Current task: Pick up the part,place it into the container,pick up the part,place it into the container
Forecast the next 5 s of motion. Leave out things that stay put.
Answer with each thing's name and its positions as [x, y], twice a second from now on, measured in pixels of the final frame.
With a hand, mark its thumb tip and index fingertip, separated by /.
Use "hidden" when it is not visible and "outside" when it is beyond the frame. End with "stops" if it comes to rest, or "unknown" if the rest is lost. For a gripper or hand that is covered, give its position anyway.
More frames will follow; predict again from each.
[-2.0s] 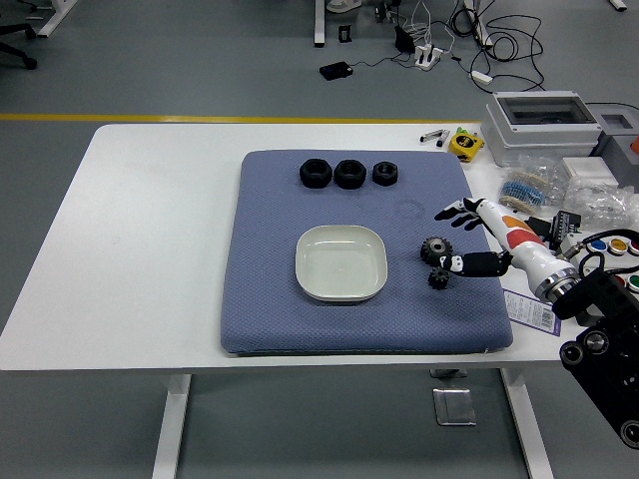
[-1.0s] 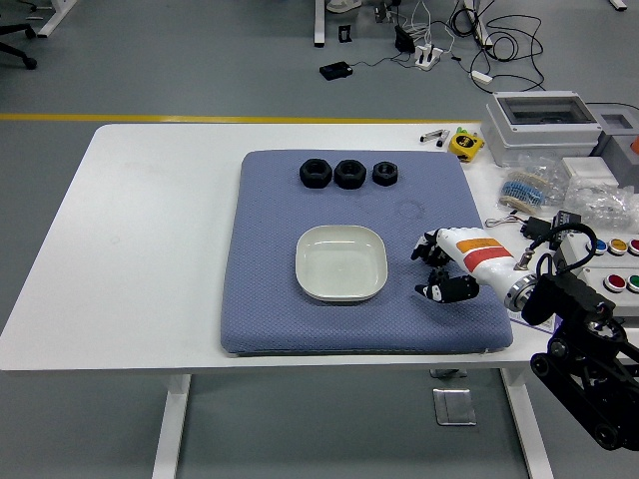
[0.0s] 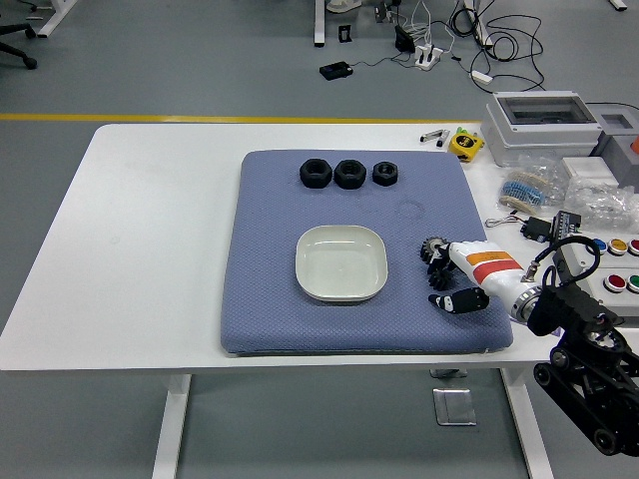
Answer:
small black gear: [438, 278] [440, 278] [442, 279] [441, 278] [434, 274] [404, 256] [342, 270] stops
right robot hand: [429, 297]/[429, 272] [434, 290]/[434, 270] [436, 288]/[437, 270] [434, 285]/[436, 270] [426, 279]/[427, 266] [401, 264]/[396, 246] [334, 276]/[333, 259] [338, 265]/[323, 224] [401, 258]/[383, 211] [429, 266]/[415, 216] [429, 271]/[422, 229]

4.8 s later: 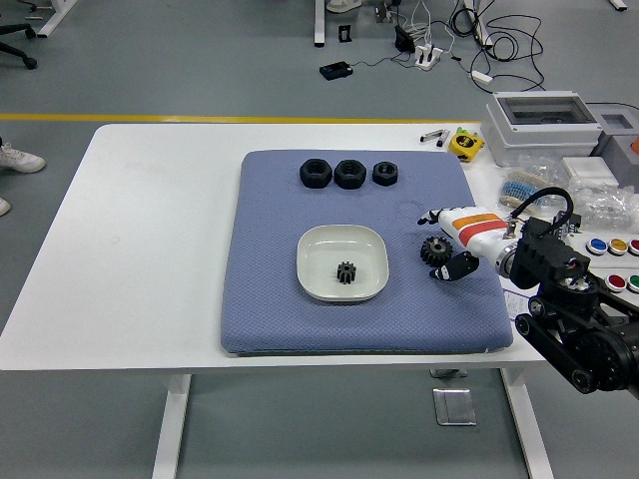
large dark gear: [436, 251] [437, 252] [441, 256] [440, 255] [421, 245] [370, 232] [353, 239] [327, 241] [321, 241] stops
right robot hand: [429, 273]/[418, 223] [428, 268]/[427, 238] [432, 272]/[432, 243] [431, 270]/[431, 240] [415, 262]/[411, 230] [367, 251]/[359, 216] [353, 257]/[344, 223] [340, 255]/[333, 198] [345, 234]/[350, 169] [384, 207]/[372, 166] [441, 176]/[407, 164]

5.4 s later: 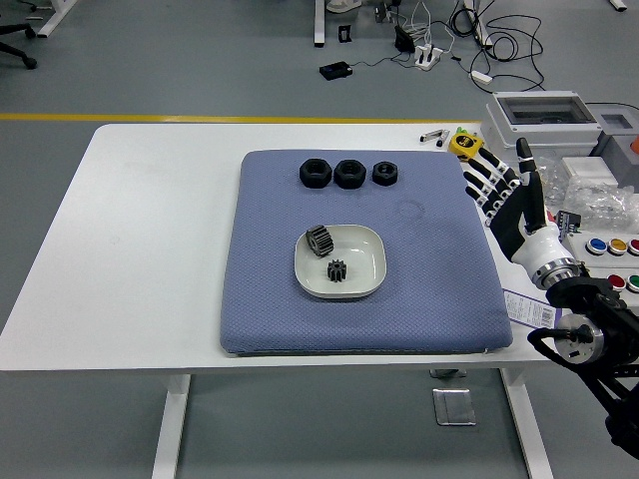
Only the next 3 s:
right robot hand: [521, 139]/[479, 150] [531, 181]/[498, 190] [539, 203]/[503, 210] [552, 198]/[518, 205] [553, 203]/[519, 210] stops

